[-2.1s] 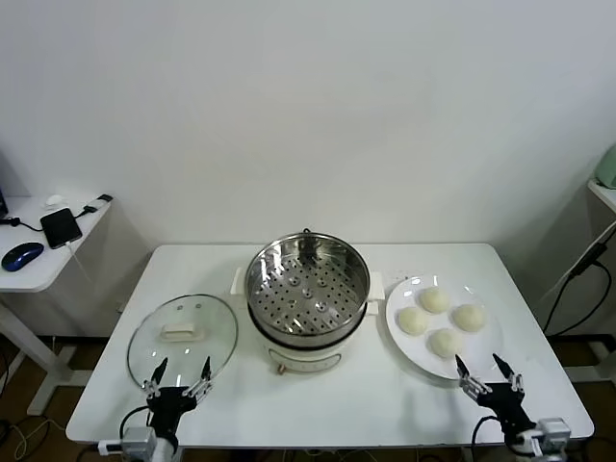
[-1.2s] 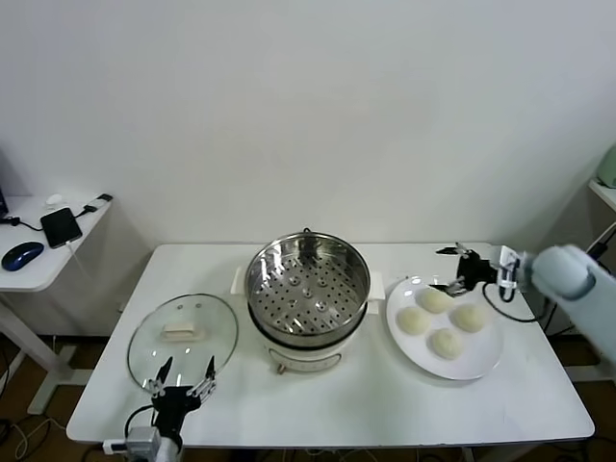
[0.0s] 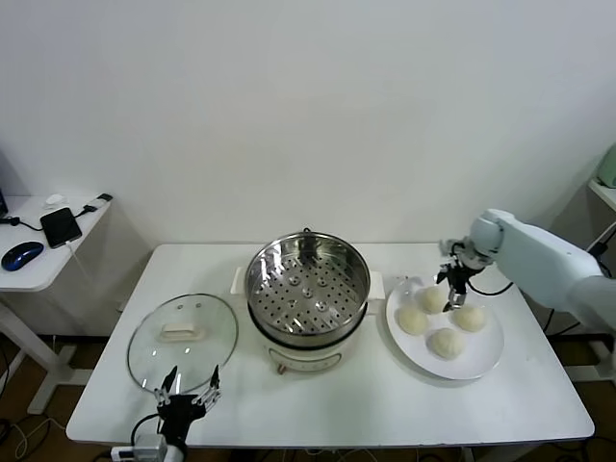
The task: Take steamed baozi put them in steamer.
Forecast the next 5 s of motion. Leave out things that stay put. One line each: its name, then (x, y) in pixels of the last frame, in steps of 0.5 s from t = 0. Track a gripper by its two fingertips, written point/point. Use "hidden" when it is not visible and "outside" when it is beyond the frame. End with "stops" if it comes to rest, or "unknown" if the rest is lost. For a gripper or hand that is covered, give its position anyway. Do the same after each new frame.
white baozi: (434, 299) (433, 298) (424, 280) (375, 230) (333, 252) (317, 260) (310, 263) stops
robot's right gripper: (439, 285)/(444, 313) (433, 287)/(437, 312) (431, 272)/(435, 293) (345, 225)/(363, 245) (314, 253)/(340, 261) (302, 261)/(327, 267) (295, 253)/(328, 262) (367, 246)/(403, 267) (430, 275)/(448, 309) (430, 299)/(438, 332) (418, 304)/(423, 334)

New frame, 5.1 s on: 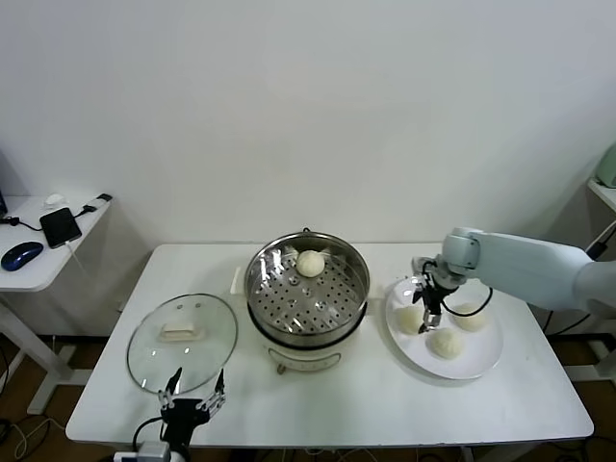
white baozi: (413, 320) (411, 294) (392, 265) (316, 243) (279, 276) (272, 289) stops
white baozi: (446, 343) (446, 343) (446, 343) (446, 343) (446, 343) (446, 343) (446, 343) (446, 343) (445, 343) (445, 343) (442, 321)
robot's left gripper: (182, 368)/(222, 369) (180, 368)/(221, 369) (182, 362)/(223, 364) (185, 353)/(226, 355) (188, 353)/(229, 355) (188, 353)/(229, 355) (188, 351)/(229, 353) (184, 353)/(226, 354) stops
robot's right gripper: (416, 304)/(421, 333) (414, 303)/(420, 327) (399, 238)/(405, 263) (310, 234)/(316, 262) (279, 266)/(283, 293) (274, 270)/(279, 302) (354, 237)/(365, 269) (451, 288)/(464, 322) (456, 323)/(465, 358) (448, 326)/(455, 359) (445, 324)/(452, 349)

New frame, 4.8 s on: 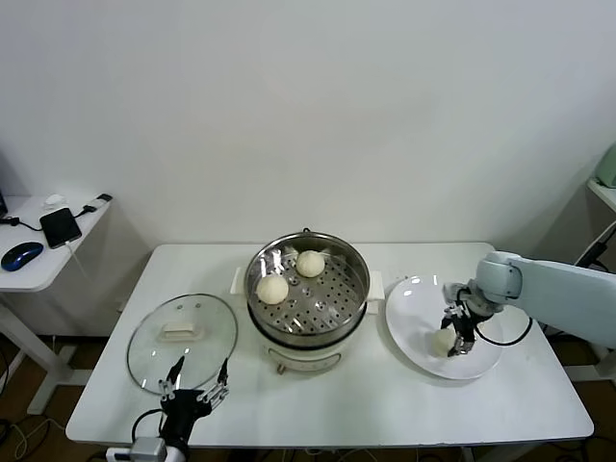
white baozi: (445, 343) (438, 290) (342, 244) (313, 298) (303, 320) stops
white baozi: hidden (469, 317) (469, 317) (469, 317) (469, 317) (469, 317) (469, 317) (469, 317) (468, 317) (467, 315) (440, 298)
robot's right gripper: (445, 330)/(452, 357) (433, 275)/(442, 300) (331, 237)/(355, 257) (297, 299)/(327, 307) (286, 318)/(322, 323) (314, 264)/(351, 277) (440, 236)/(462, 267) (475, 285)/(487, 317) (473, 302)/(482, 333) (469, 303)/(477, 330) (454, 280)/(460, 303)

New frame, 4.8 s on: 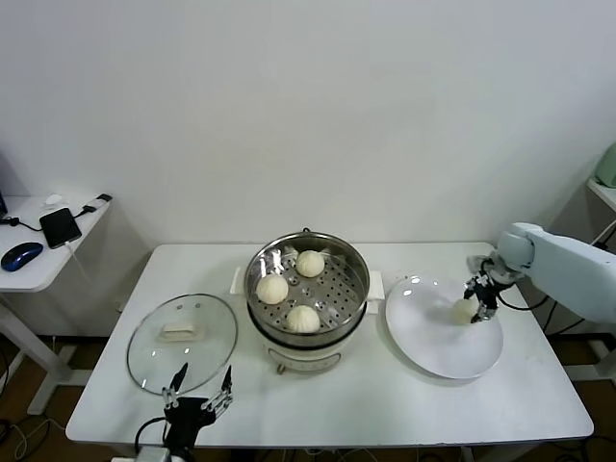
white baozi: (466, 311) (401, 278) (347, 259) (340, 286) stops
robot's left gripper: (187, 364)/(230, 365) (192, 358)/(234, 361) (194, 355)/(236, 358) (192, 355)/(235, 357) (194, 352)/(236, 355) (194, 346)/(236, 348) (179, 333)/(222, 332) (168, 317)/(212, 321) (139, 306)/(179, 319) (159, 323)/(178, 340) (168, 320)/(179, 338)
robot's right gripper: (468, 300)/(474, 323) (407, 238)/(412, 262) (349, 253)/(353, 279) (343, 276)/(346, 302) (339, 267)/(344, 300) (330, 201)/(322, 232) (402, 181)/(374, 202) (461, 256)/(427, 263) (475, 318)/(439, 319) (478, 332)/(441, 331) (480, 337)/(443, 336)

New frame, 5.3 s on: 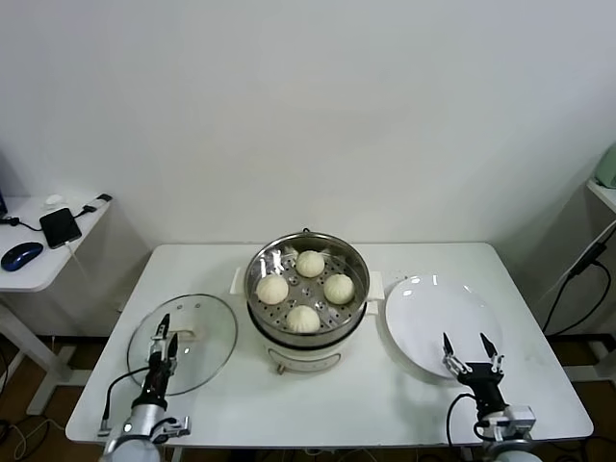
glass lid with white handle: (182, 344) (182, 344) (181, 345) (165, 328) (209, 297) (257, 273) (314, 279) (315, 281) (307, 283) stops
robot's left gripper: (169, 315)/(177, 334) (172, 312)/(179, 328) (173, 319)/(174, 324) (156, 305)/(157, 306) (162, 254)/(163, 256) (243, 244)/(244, 247) (299, 249)/(300, 251) (308, 250)/(308, 253) (300, 253)/(300, 255) (297, 252)/(299, 263) (270, 247)/(286, 273)
robot's right gripper: (479, 337)/(442, 336) (474, 335)/(437, 335) (471, 332)/(434, 332) (476, 330)/(438, 331) (483, 334)/(444, 335) (486, 338)/(447, 339) (492, 345)/(453, 345) (494, 345)/(455, 344) (494, 346)/(454, 345) (491, 344)/(451, 345) (487, 345)/(447, 345)

